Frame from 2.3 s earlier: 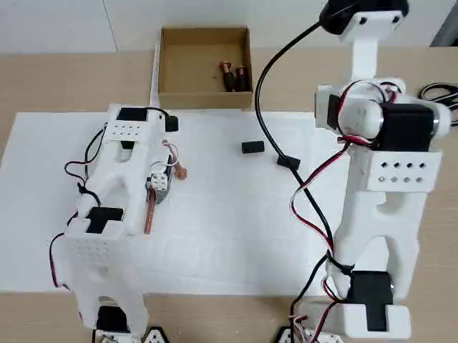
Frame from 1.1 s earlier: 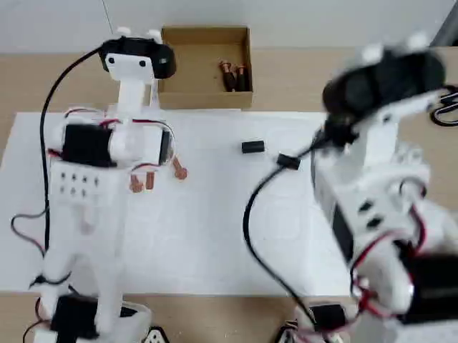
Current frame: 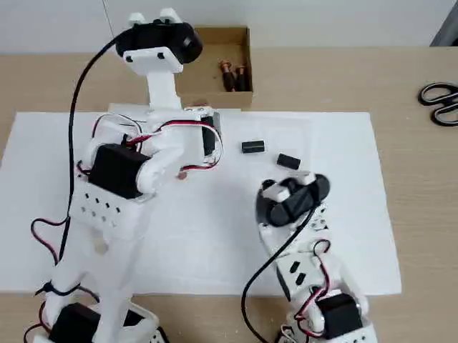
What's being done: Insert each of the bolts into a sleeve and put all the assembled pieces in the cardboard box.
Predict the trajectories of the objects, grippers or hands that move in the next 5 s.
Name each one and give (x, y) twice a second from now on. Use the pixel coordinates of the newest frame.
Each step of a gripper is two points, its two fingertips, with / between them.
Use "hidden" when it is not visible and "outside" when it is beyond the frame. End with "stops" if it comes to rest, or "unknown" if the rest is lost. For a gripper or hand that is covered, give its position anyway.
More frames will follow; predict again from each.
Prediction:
copper bolt: hidden hidden (248, 146) (247, 146) (250, 149) (250, 150) (249, 151) (248, 152) (249, 151) (251, 153) (250, 162)
black sleeve: (268, 189) (262, 193) (255, 197) stops
left gripper: (200, 129)/(211, 130) (219, 133)/(231, 134) (237, 137)/(250, 138) (241, 138)/(254, 139) (244, 141)/(257, 141) (244, 142)/(257, 143) (243, 143)/(256, 143) (242, 143)/(255, 144) (243, 144)/(256, 144) (245, 145)/(258, 146) (243, 156)/(256, 156)
right gripper: (260, 193)/(276, 187) (254, 196)/(269, 190) (247, 198)/(263, 193) stops

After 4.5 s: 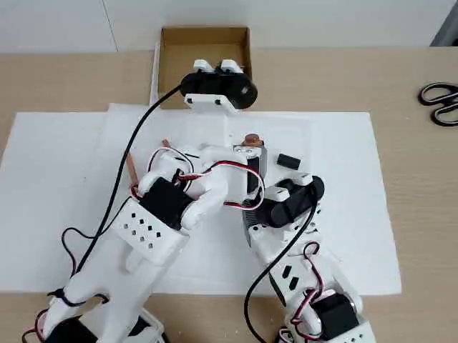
copper bolt: (251, 153) (250, 162) (249, 168) (250, 179) hidden hidden (263, 189) (278, 182) hidden hidden hidden
black sleeve: (255, 198) (253, 199) (253, 199) hidden hidden hidden (263, 193) (278, 186) hidden hidden hidden
left gripper: (245, 145)/(258, 146) (243, 156)/(256, 156) (242, 163)/(255, 164) (243, 176)/(256, 177) (239, 183)/(259, 185) (224, 173)/(256, 174) (164, 160)/(204, 159) (95, 173)/(133, 171) (93, 180)/(130, 179) (95, 184)/(133, 184) (96, 184)/(133, 185)
right gripper: (246, 199)/(262, 194) (244, 200)/(260, 195) (243, 200)/(259, 195) (243, 201)/(258, 196) (244, 200)/(260, 195) (245, 199)/(261, 194) (254, 193)/(270, 189) (266, 152)/(281, 148) (242, 82)/(255, 78) (213, 56)/(225, 53) (210, 76)/(223, 74)

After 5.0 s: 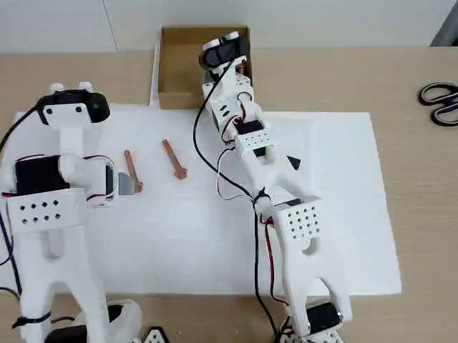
left gripper: (96, 184)/(133, 185) (90, 182)/(129, 180) (83, 179)/(125, 176) (80, 182)/(124, 179) (79, 188)/(125, 187) (77, 194)/(126, 196) (76, 196)/(125, 195) stops
right gripper: (210, 76)/(223, 74) (214, 71)/(229, 67) (217, 65)/(235, 61) (235, 72)/(255, 69) (264, 87)/(285, 88) (293, 102)/(314, 106) (282, 138)/(300, 147) (278, 154)/(292, 170) (281, 155)/(289, 177) (283, 158)/(290, 177) (284, 163)/(291, 180)

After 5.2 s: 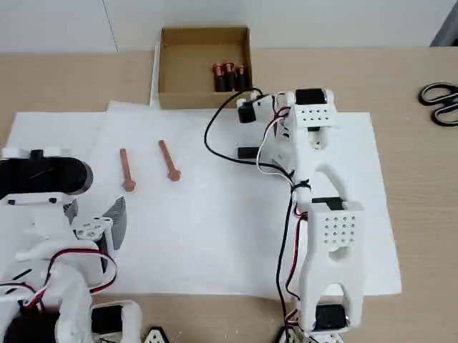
black sleeve: hidden hidden (287, 188) (283, 184) (280, 181) (282, 183) (284, 185) (287, 180) (295, 176) (302, 187) hidden
left gripper: (74, 199)/(123, 197) (74, 199)/(123, 197) (74, 199)/(123, 197) (74, 199)/(123, 197) (74, 199)/(123, 197) (74, 199)/(123, 197) (74, 199)/(123, 197) (75, 199)/(123, 196) (88, 179)/(129, 177) (112, 163)/(140, 163) (117, 170)/(135, 170)
right gripper: (284, 167)/(291, 182) (283, 176)/(289, 189) (282, 181)/(288, 194) (279, 178)/(285, 190) (277, 175)/(283, 188) (279, 177)/(285, 190) (280, 179)/(286, 192) (284, 174)/(289, 187) (291, 169)/(297, 182) (298, 180)/(305, 192) (301, 177)/(311, 185)

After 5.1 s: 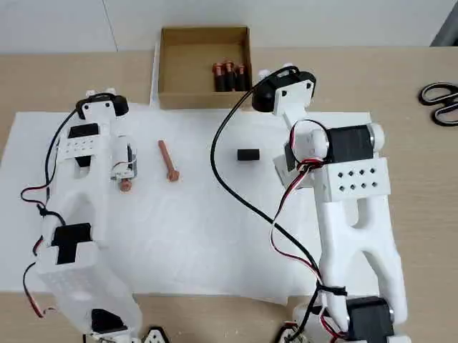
copper bolt: (125, 171) (120, 166) (102, 137) (125, 155) (143, 185) (149, 200) stops
black sleeve: hidden hidden hidden hidden hidden hidden (315, 188) (330, 189) (333, 189) stops
left gripper: (118, 171)/(134, 171) (115, 167)/(125, 167) (99, 141)/(109, 142) (119, 154)/(124, 161) (136, 181)/(138, 191) (127, 181)/(132, 190) (102, 157)/(111, 166) (110, 172)/(128, 173) (131, 187)/(156, 174) (138, 203)/(161, 184) (135, 209)/(152, 193)
right gripper: (301, 176)/(313, 184) (301, 176)/(313, 184) (302, 176)/(313, 184) (302, 176)/(313, 184) (302, 176)/(313, 184) (305, 177)/(316, 186) (310, 180)/(320, 189) (325, 181)/(336, 190) (328, 182)/(340, 190) stops

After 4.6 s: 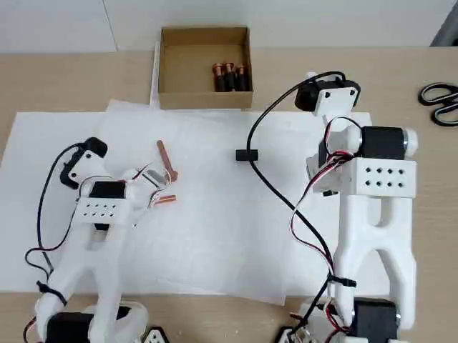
copper bolt: (149, 202) (149, 203) (149, 204) (147, 210) (137, 208) (121, 208) (132, 194) (170, 172) (186, 160) (202, 147) (212, 139)
black sleeve: (333, 189) (333, 189) (333, 189) (333, 189) (333, 189) (333, 189) hidden hidden hidden hidden (250, 198)
left gripper: (139, 206)/(161, 187) (135, 210)/(150, 194) (134, 209)/(145, 198) (136, 209)/(143, 201) (129, 205)/(138, 200) (115, 199)/(125, 198) (127, 184)/(137, 183) (164, 159)/(175, 159) (180, 149)/(192, 148) (196, 139)/(209, 138) (205, 133)/(220, 131)
right gripper: (328, 182)/(340, 190) (328, 182)/(340, 190) (328, 182)/(340, 190) (328, 182)/(340, 190) (328, 182)/(340, 190) (328, 182)/(340, 189) (315, 183)/(330, 184) (288, 186)/(304, 180) (271, 191)/(287, 186) (253, 197)/(269, 192) (242, 200)/(258, 195)

